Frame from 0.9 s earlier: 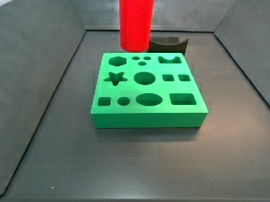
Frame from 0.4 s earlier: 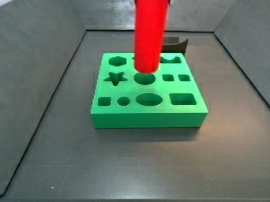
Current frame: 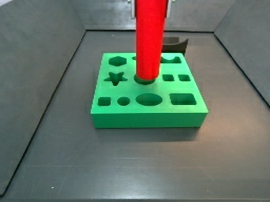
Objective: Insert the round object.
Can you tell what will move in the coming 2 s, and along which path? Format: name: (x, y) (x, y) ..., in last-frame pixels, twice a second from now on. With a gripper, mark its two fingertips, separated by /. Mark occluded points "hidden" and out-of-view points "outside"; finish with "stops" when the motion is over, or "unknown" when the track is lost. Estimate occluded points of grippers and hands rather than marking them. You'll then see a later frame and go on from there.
red cylinder peg: (149, 36) (149, 40) (148, 48) (147, 57) (146, 64)
gripper: (161, 15)/(140, 15) (159, 23)/(139, 23) (158, 30)/(139, 29) (157, 43)/(139, 42) (155, 55)/(137, 54)

